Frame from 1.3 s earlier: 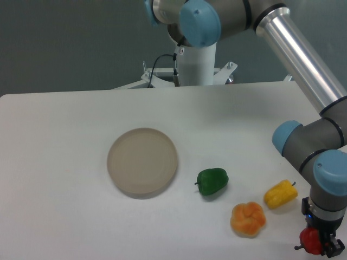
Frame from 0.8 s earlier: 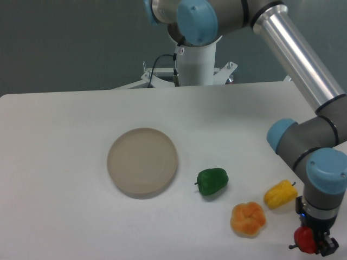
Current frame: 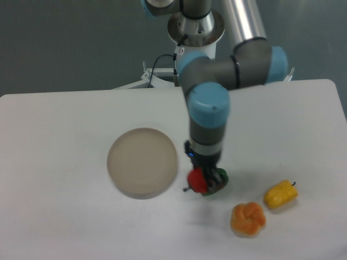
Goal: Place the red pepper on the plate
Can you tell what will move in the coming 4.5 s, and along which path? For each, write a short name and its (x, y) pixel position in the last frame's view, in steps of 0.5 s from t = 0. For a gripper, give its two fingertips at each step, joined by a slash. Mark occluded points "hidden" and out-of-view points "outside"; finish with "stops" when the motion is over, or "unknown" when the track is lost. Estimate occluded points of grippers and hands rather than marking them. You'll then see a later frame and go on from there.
red pepper: (199, 180) (162, 166) (143, 162) (139, 163) (138, 164) (139, 164) stops
gripper: (212, 188)/(207, 181) (159, 163)/(153, 156) (146, 168)/(141, 162) (147, 169)/(141, 162) (142, 168)/(137, 161) (143, 170)/(138, 162) (146, 172)/(137, 160) (150, 176)/(135, 155) (169, 173)/(150, 152) (225, 175)/(198, 158)

